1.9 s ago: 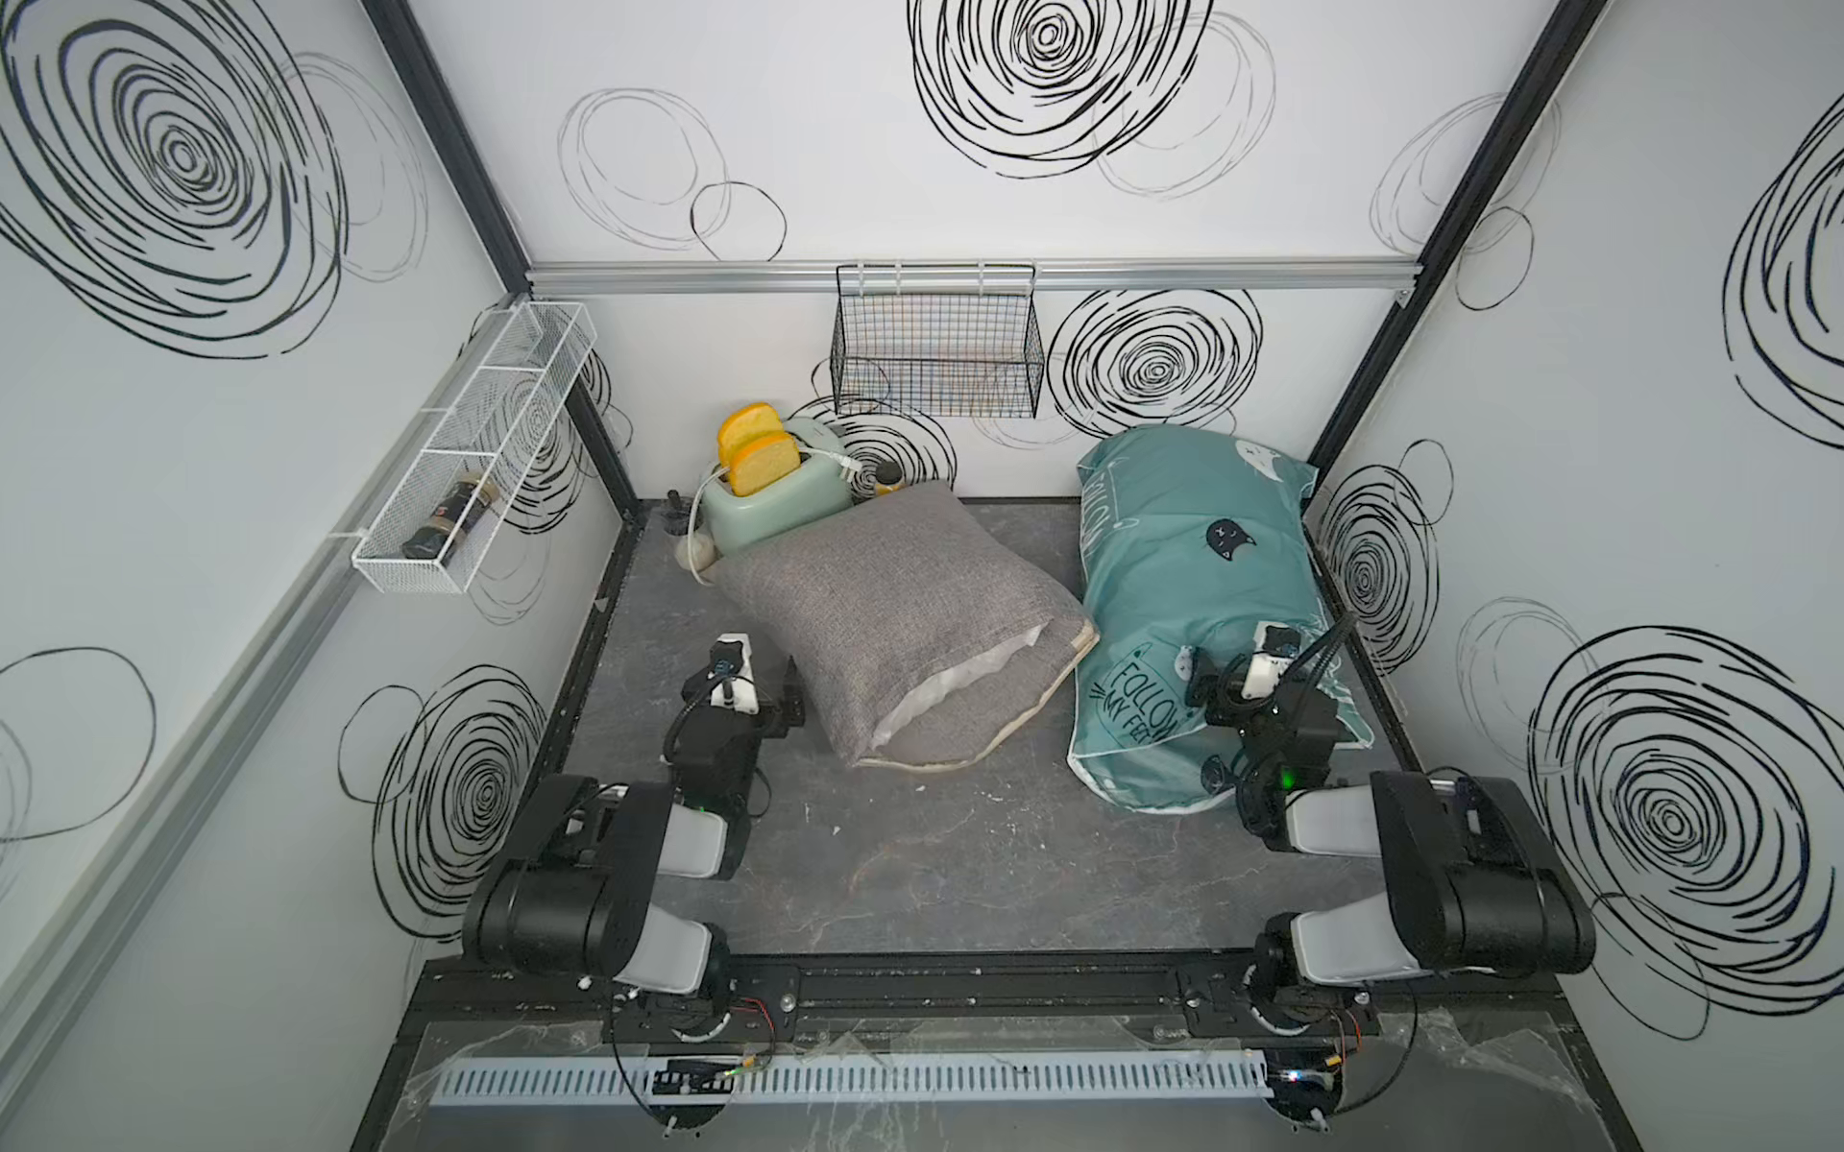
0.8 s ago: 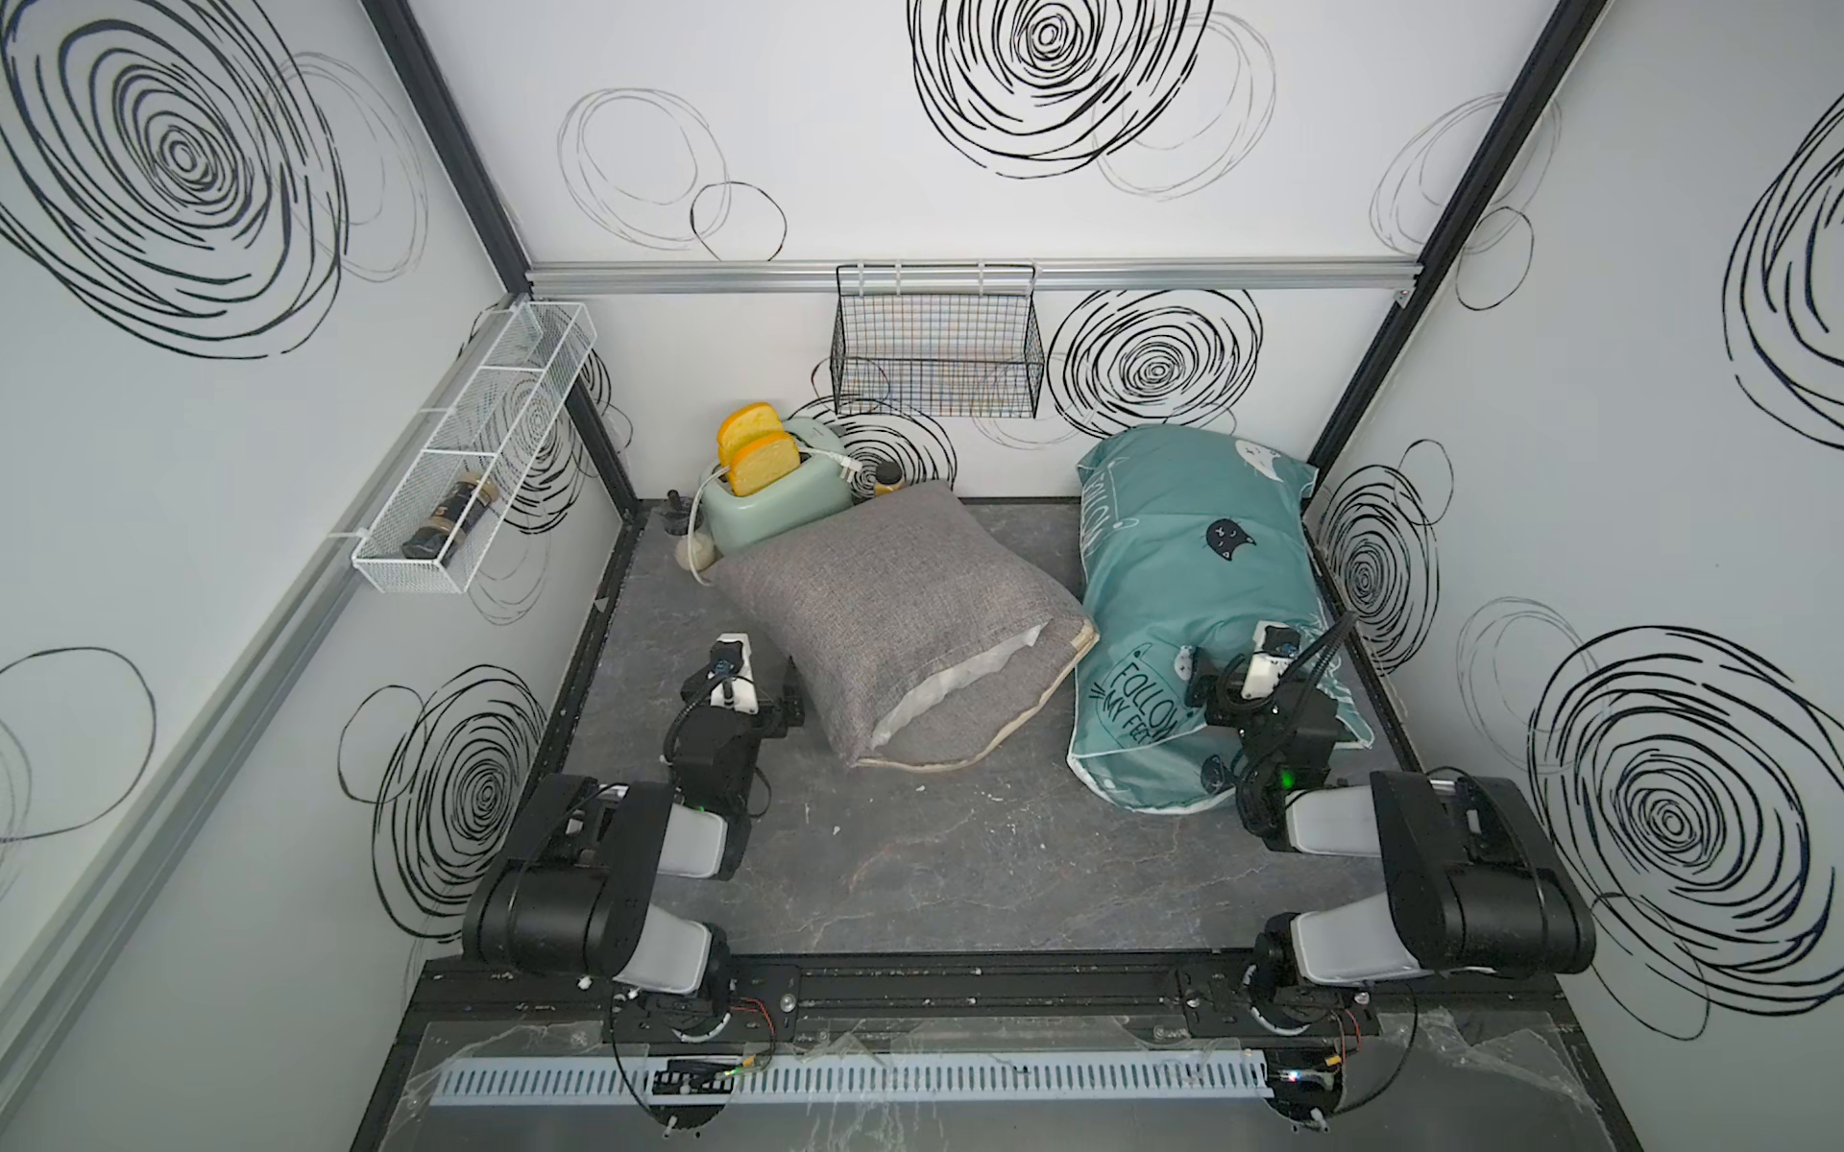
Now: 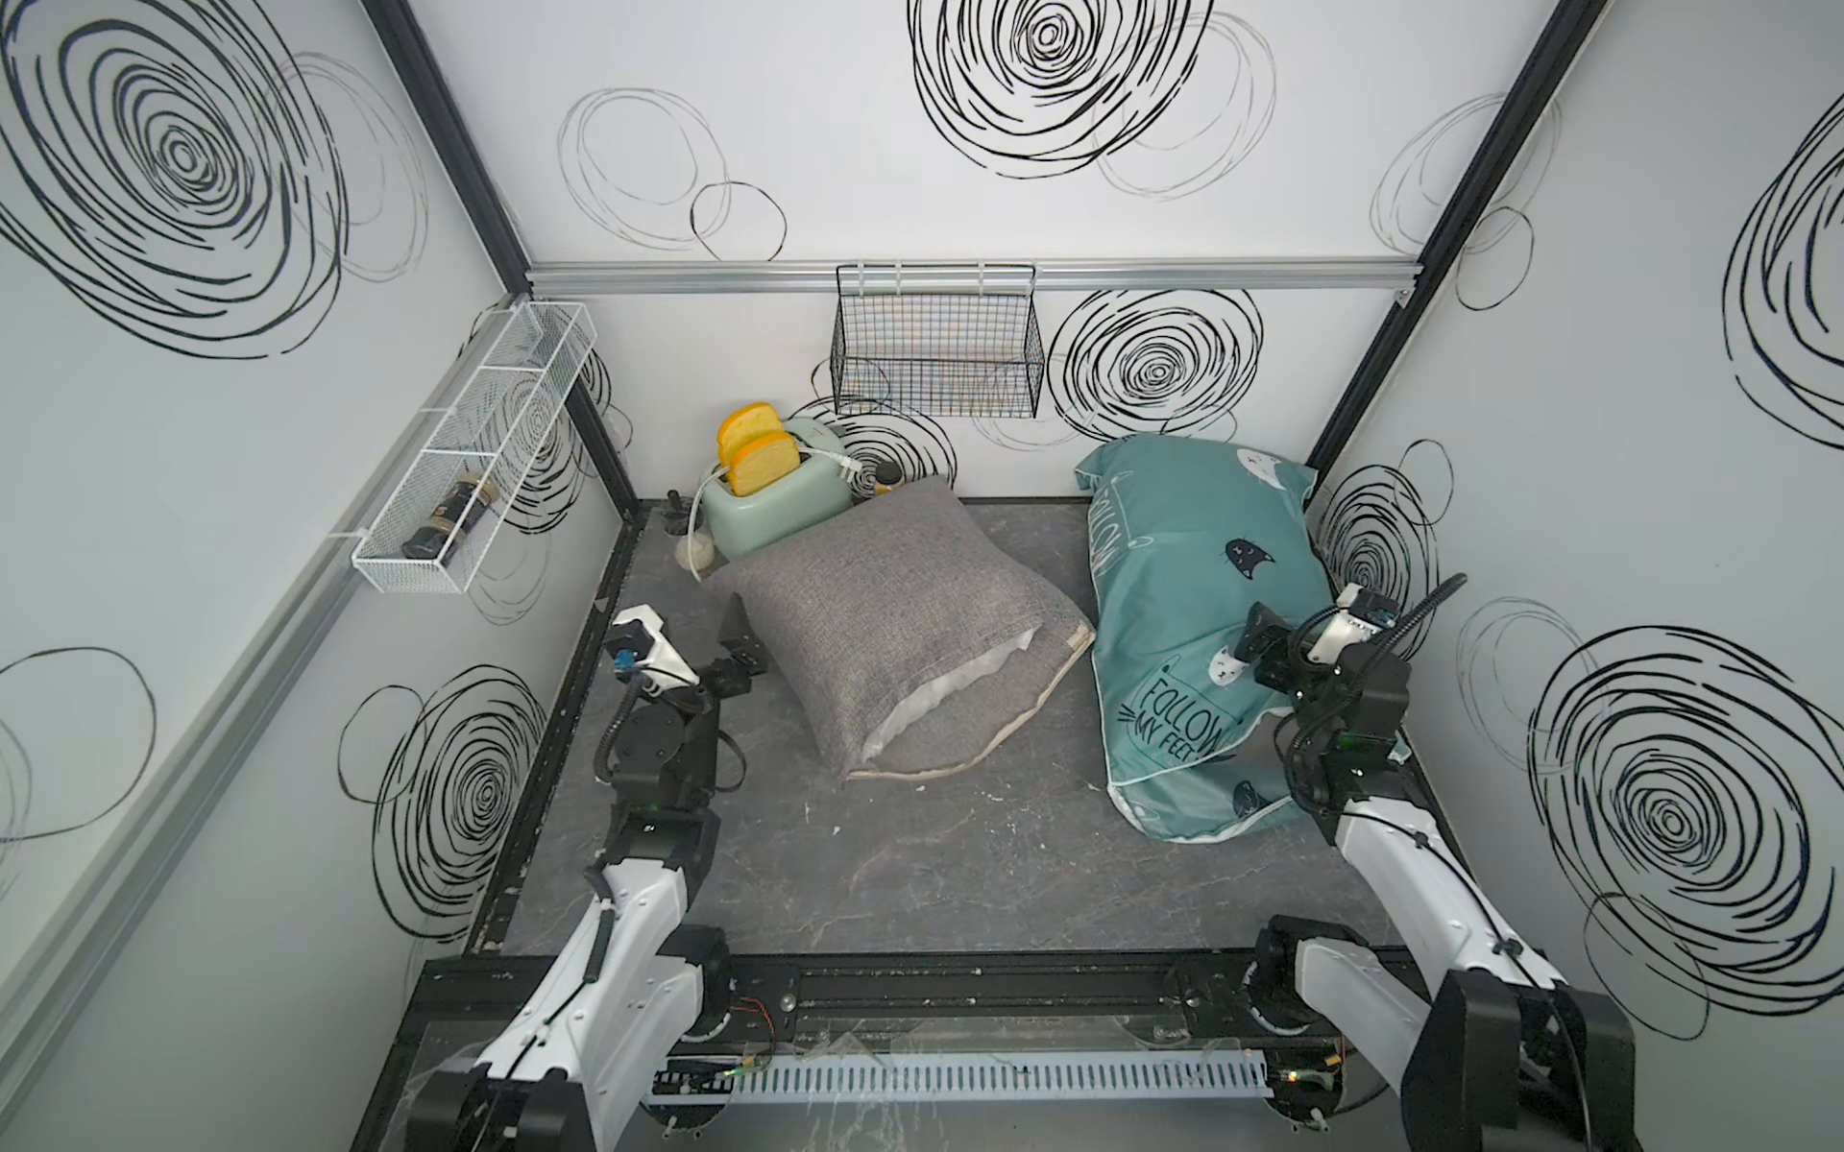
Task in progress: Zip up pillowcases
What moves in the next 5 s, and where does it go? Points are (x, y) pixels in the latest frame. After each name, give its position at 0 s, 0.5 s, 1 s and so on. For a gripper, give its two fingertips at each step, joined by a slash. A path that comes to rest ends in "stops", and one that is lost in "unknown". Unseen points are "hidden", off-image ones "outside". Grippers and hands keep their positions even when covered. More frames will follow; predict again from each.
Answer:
robot's left gripper: (662, 618)/(735, 598) (672, 648)/(716, 604) (772, 693)/(826, 662) (809, 747)/(859, 720) (852, 761)/(886, 739) (911, 743)/(957, 737) (844, 738)/(903, 739) (856, 781)/(900, 774) (856, 764)/(897, 762) (885, 744)/(933, 779) (908, 721)/(949, 764)
robot's right gripper: (1256, 606)/(1325, 634) (1241, 603)/(1300, 639) (998, 647)/(1064, 633) (911, 717)/(974, 681) (937, 695)/(992, 681) (977, 657)/(1028, 656) (931, 714)/(972, 720) (905, 753)/(923, 757) (921, 732)/(923, 733) (946, 693)/(948, 693) (946, 694)/(948, 695)

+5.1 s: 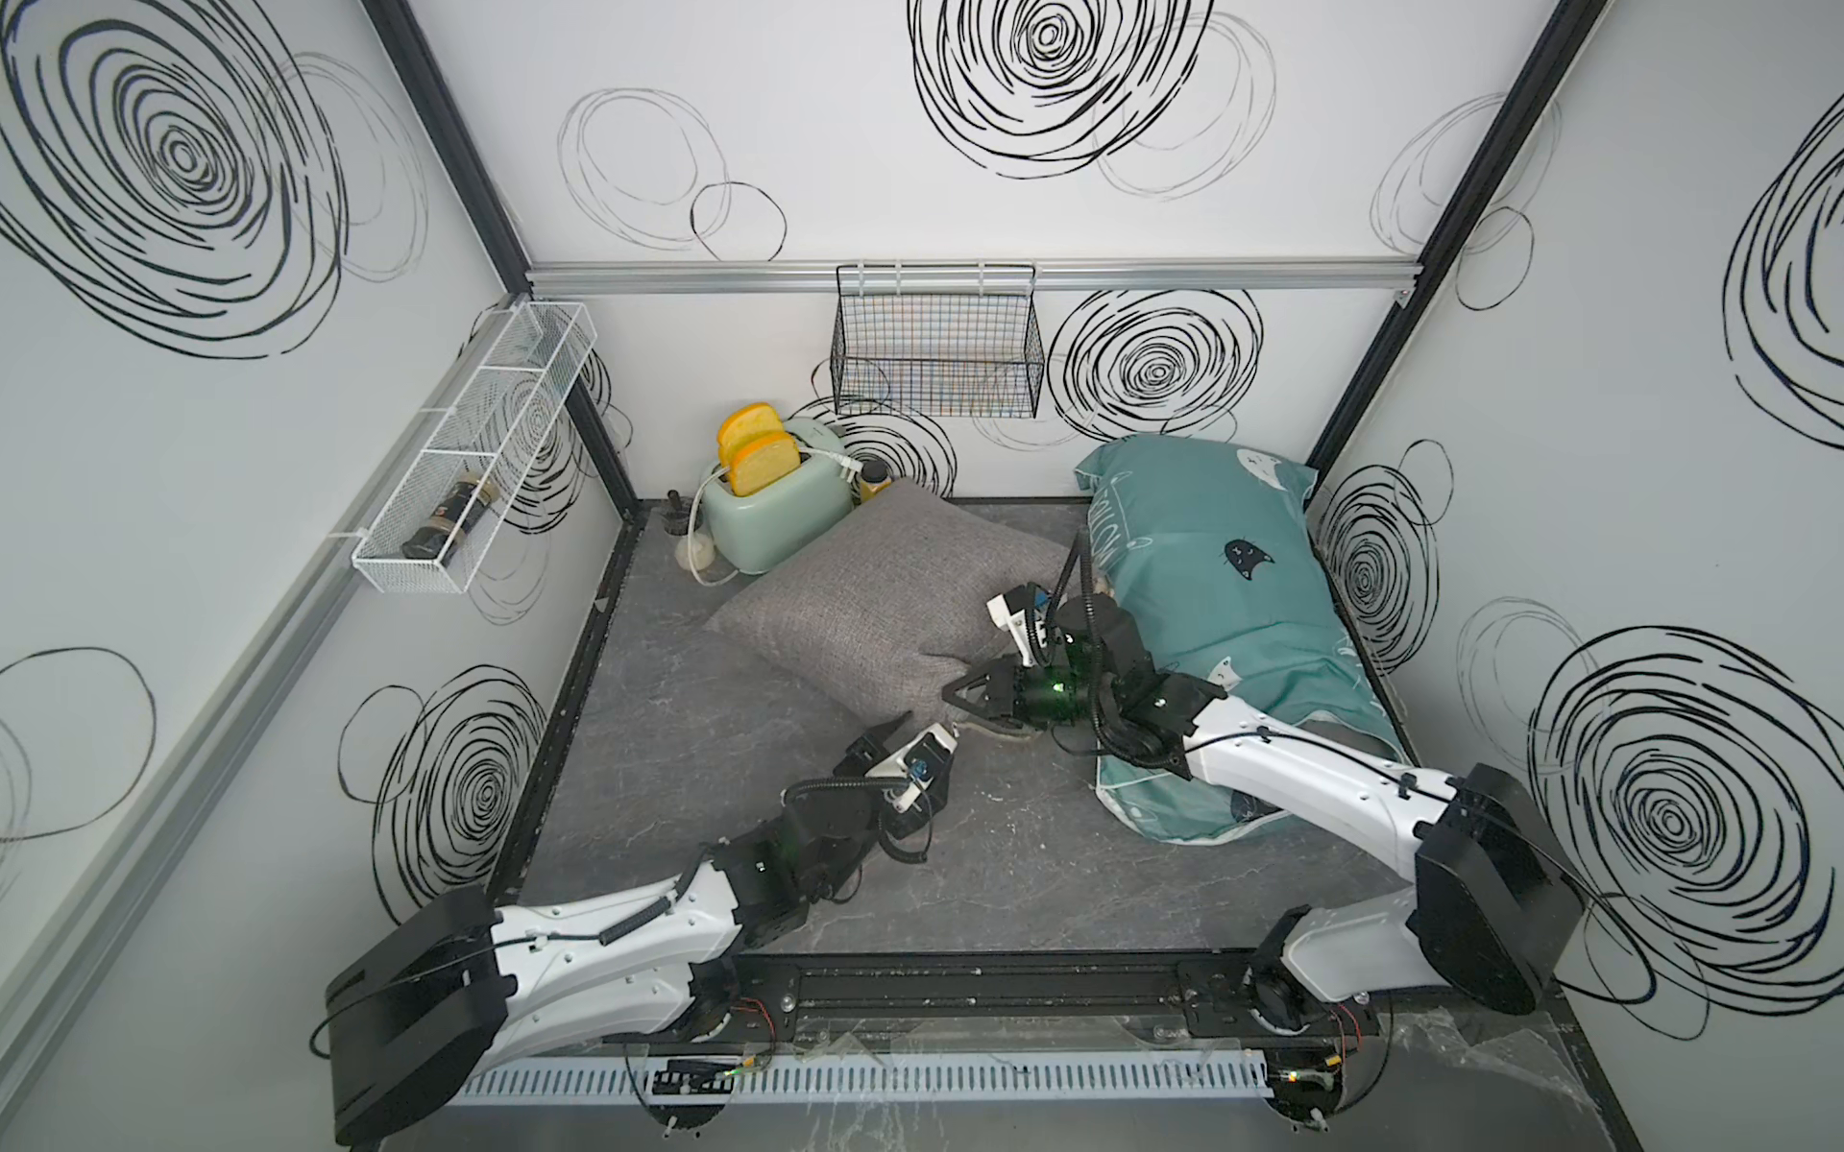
robot's left gripper: (908, 714)/(949, 756) (921, 705)/(950, 738) (947, 711)/(957, 725) (954, 717)/(956, 720) stops
robot's right gripper: (945, 692)/(947, 693) (944, 691)/(946, 691) (944, 692)/(946, 692) (954, 679)/(967, 682) (998, 722)/(1018, 705) (966, 748)/(981, 723) (970, 736)/(986, 709) (966, 743)/(979, 719) (965, 726)/(976, 708) stops

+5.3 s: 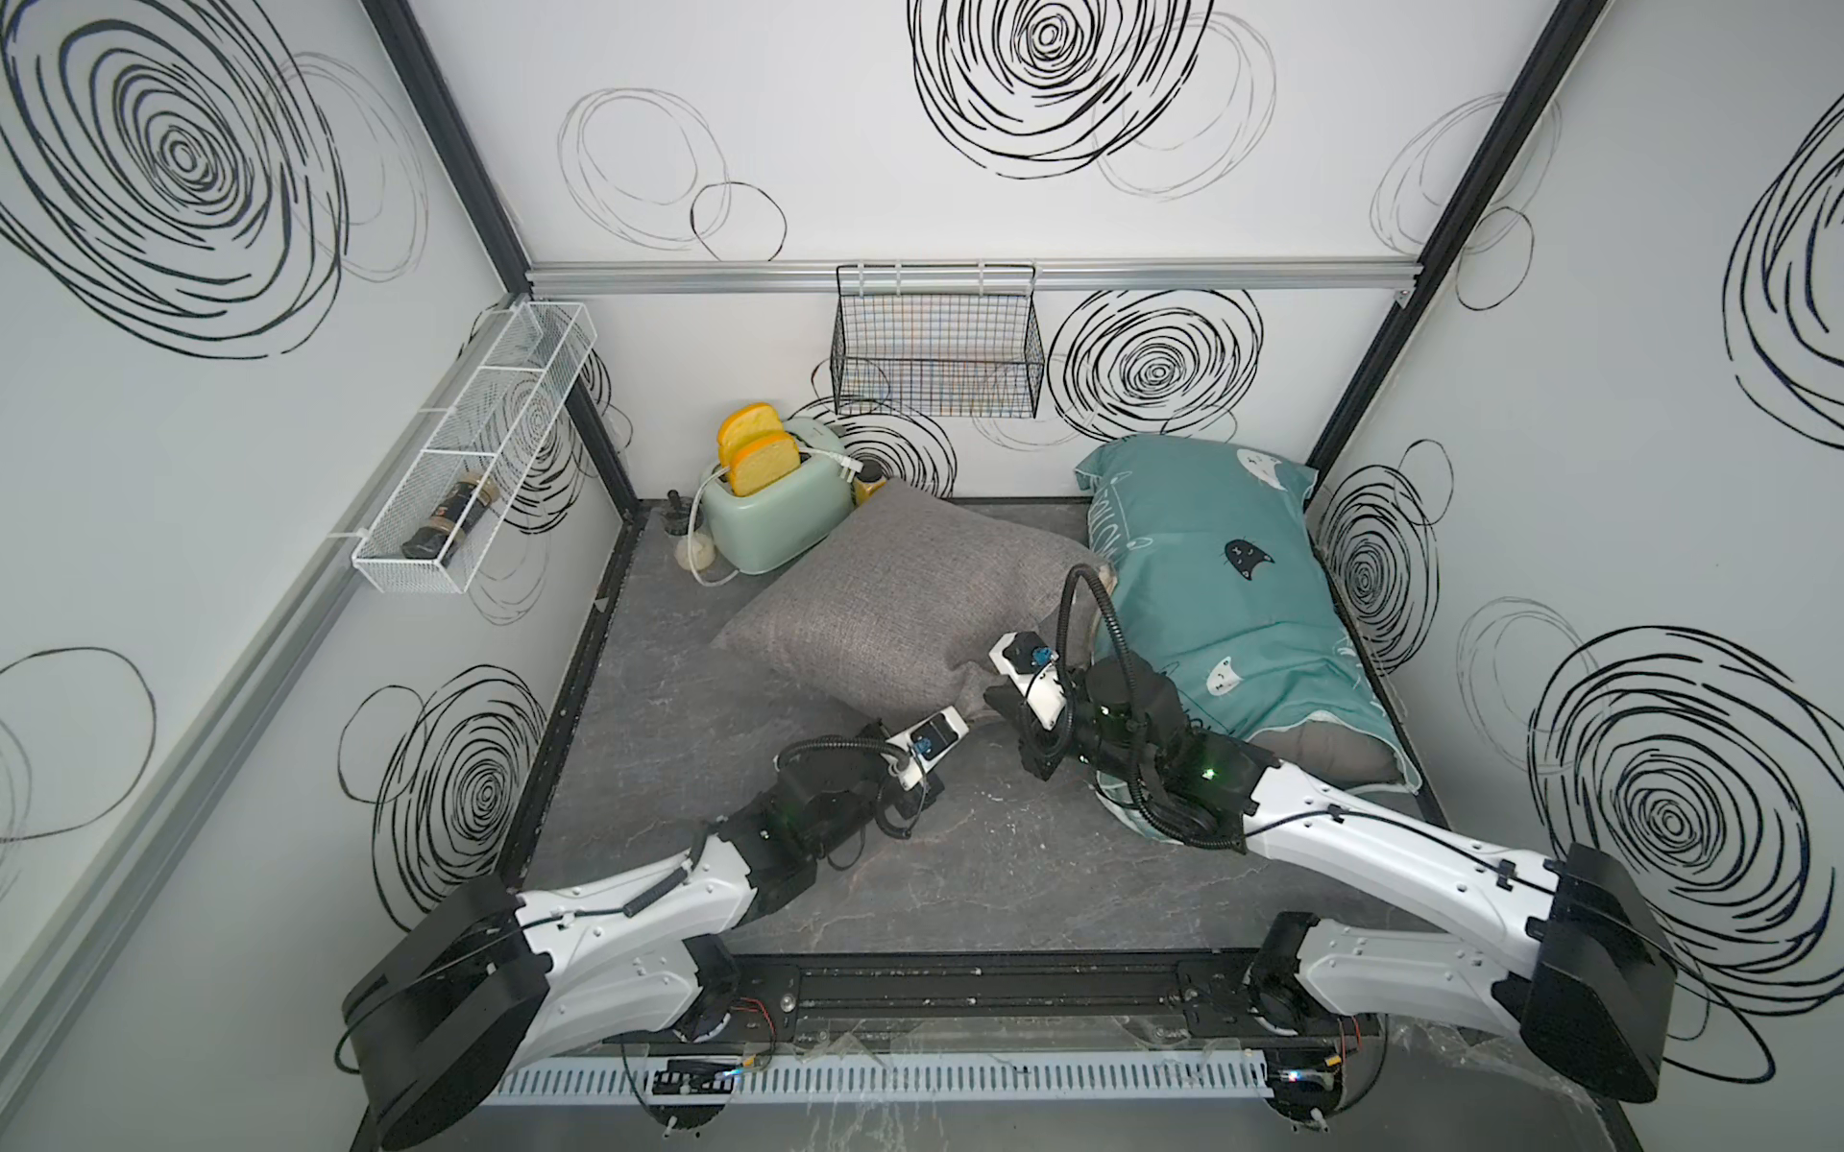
robot's right gripper: (985, 697)/(987, 696) (973, 726)/(983, 709) (964, 730)/(974, 712) (960, 725)/(970, 708) (959, 721)/(962, 715) (967, 707)/(969, 705) (977, 699)/(982, 694) (982, 715)/(990, 711) (966, 716)/(972, 716) (965, 720)/(972, 720) (969, 731)/(976, 732)

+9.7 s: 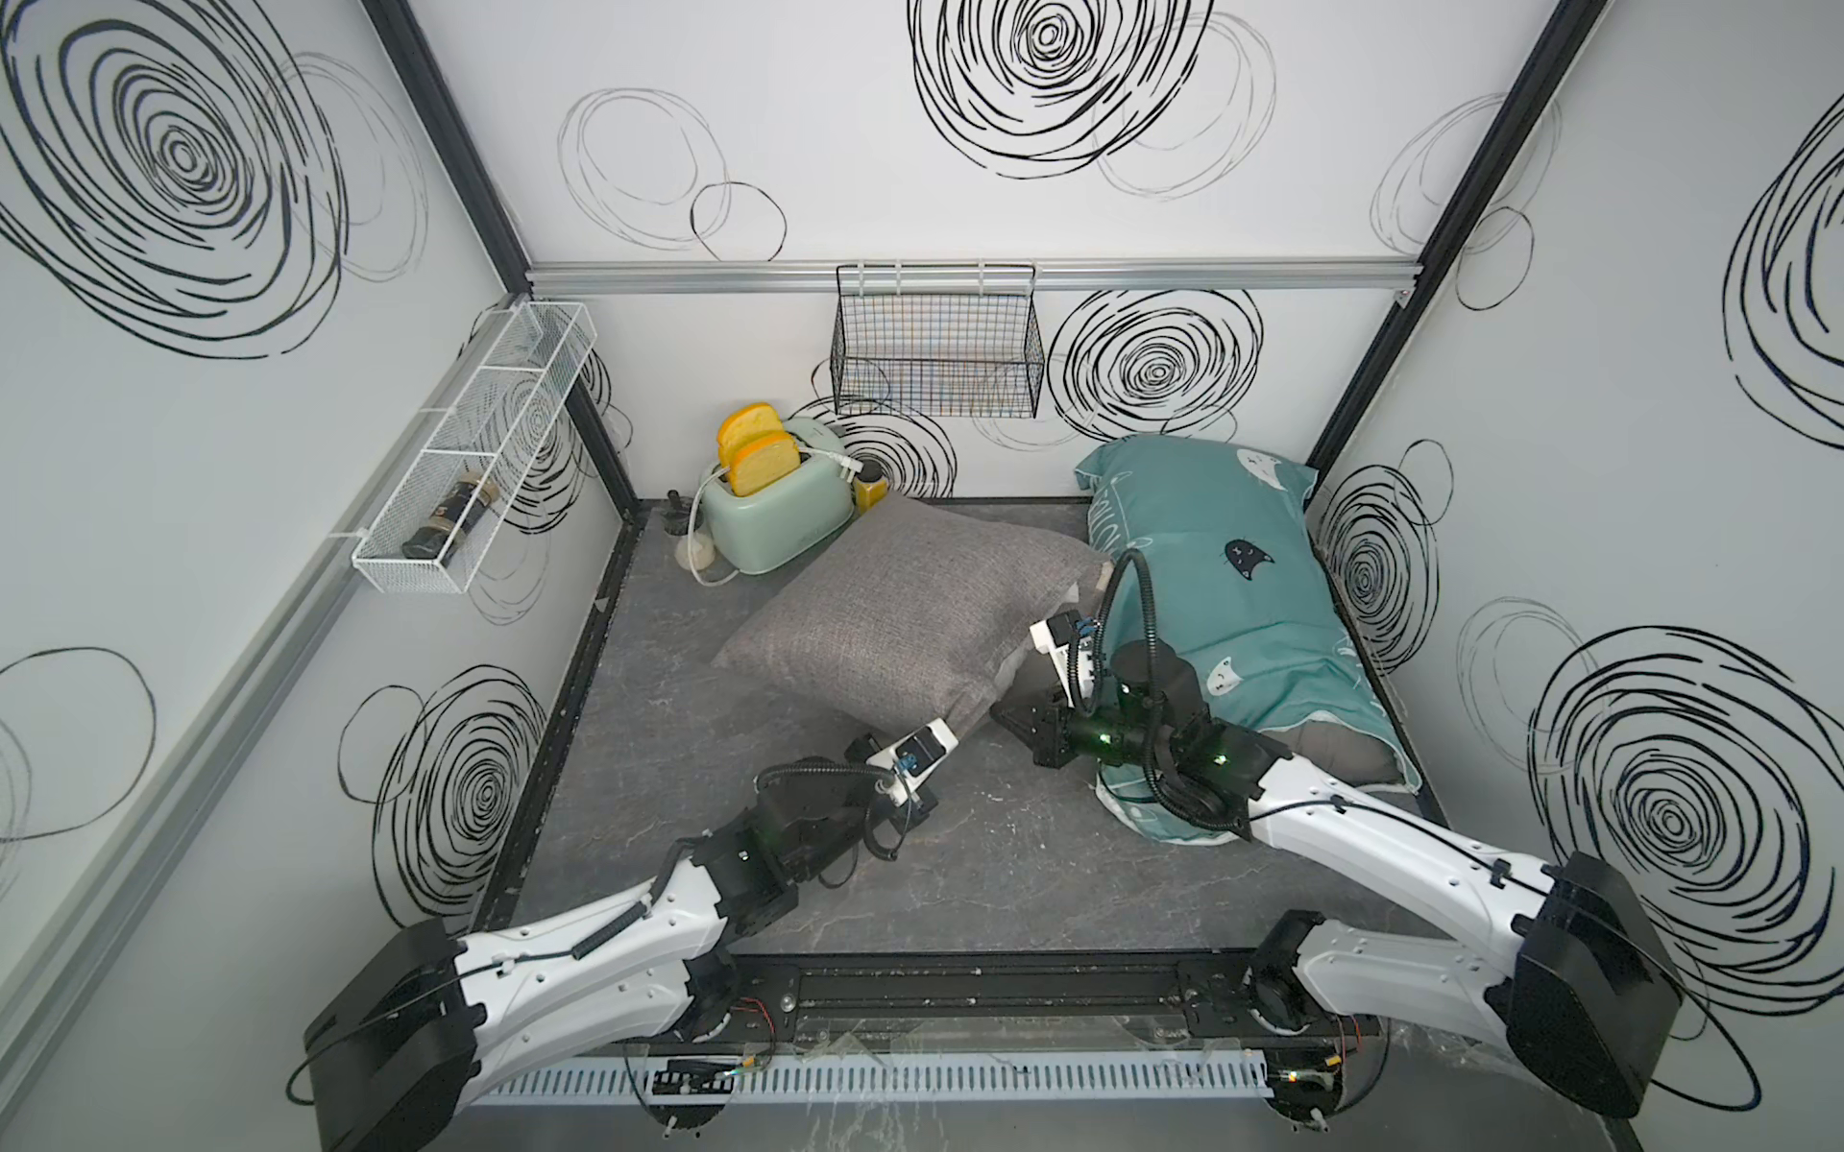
grey pillow: (913, 616) (911, 619) (920, 622) (912, 620) (879, 630) (857, 660) (851, 662) stops
teal printed pillow: (1225, 631) (1225, 631) (1225, 631) (1225, 631) (1225, 631) (1225, 631) (1225, 631) (1225, 631) (1223, 631) (1205, 631) (1141, 620)
robot's left gripper: (951, 732)/(954, 735) (912, 722)/(915, 724) (855, 700)/(858, 701) (741, 664)/(745, 664) (694, 665)/(701, 663) (637, 644)/(710, 616) (744, 617)/(818, 607) (1021, 668)/(1087, 688) (1116, 690)/(1176, 707) (1141, 696)/(1146, 697) (1015, 650)/(1017, 650)
robot's right gripper: (994, 708)/(995, 707) (1011, 689)/(1012, 689) (1049, 654)/(1051, 653) (1087, 644)/(1089, 643) (1057, 665)/(1059, 664) (983, 697)/(1008, 686) (1102, 614)/(1161, 617) (1260, 610)/(1328, 649) (1290, 642)/(1346, 696) (1240, 664)/(1298, 710) (1112, 663)/(1168, 691)

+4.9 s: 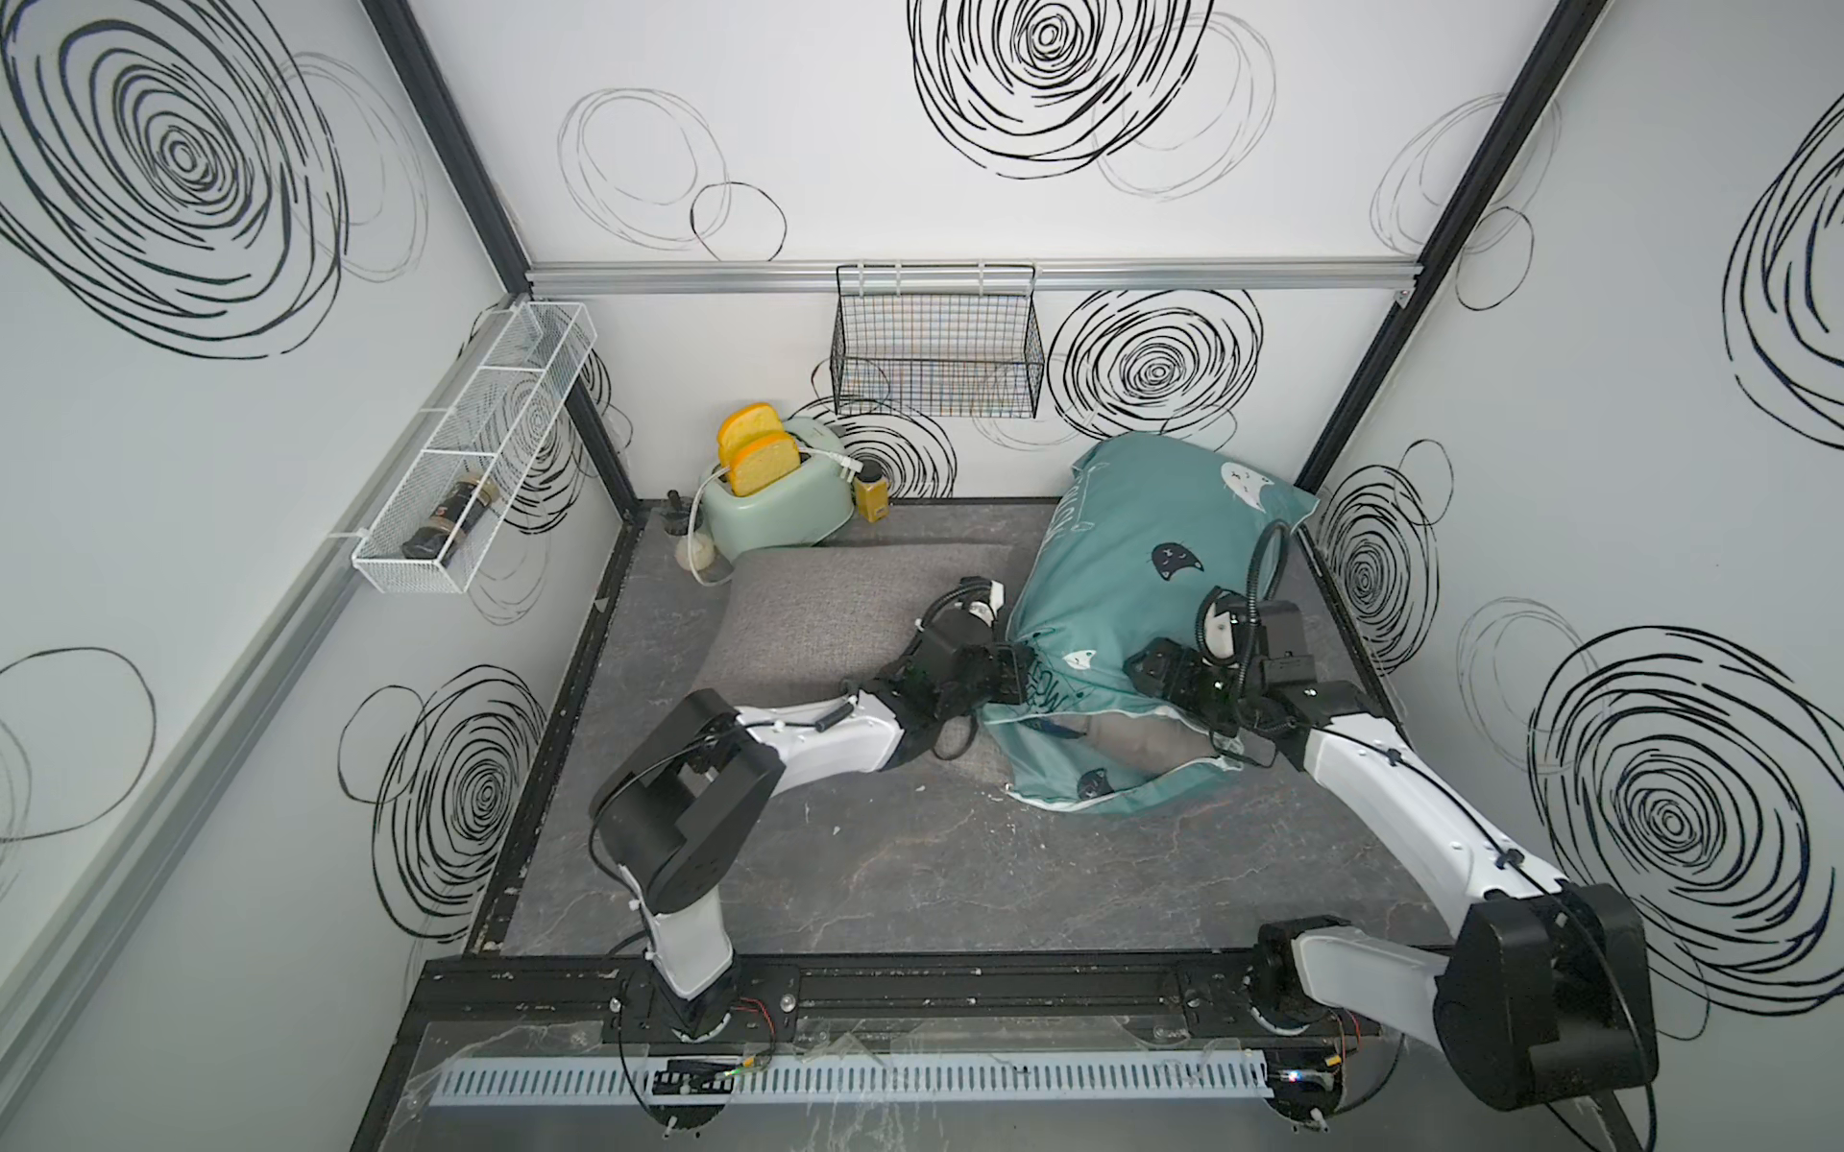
grey pillow: (841, 665) (809, 660) (792, 663) stops
teal printed pillow: (1147, 619) (1103, 622) stops
robot's left gripper: (1030, 654)/(1032, 654) (959, 646)/(983, 646) (968, 624)/(1020, 640) (1091, 709)/(1138, 750) (1070, 766)/(1114, 820) (1126, 783)/(1161, 832) (1144, 766)/(1173, 800) (1118, 751)/(1147, 781) (1129, 769)/(1154, 798) (1141, 757)/(1170, 791) (1134, 748)/(1157, 771)
robot's right gripper: (1128, 665)/(1184, 694) (1143, 652)/(1203, 679) (1191, 744)/(1229, 779) (1161, 784)/(1176, 810) (1176, 767)/(1177, 769) (1152, 738)/(1154, 739) stops

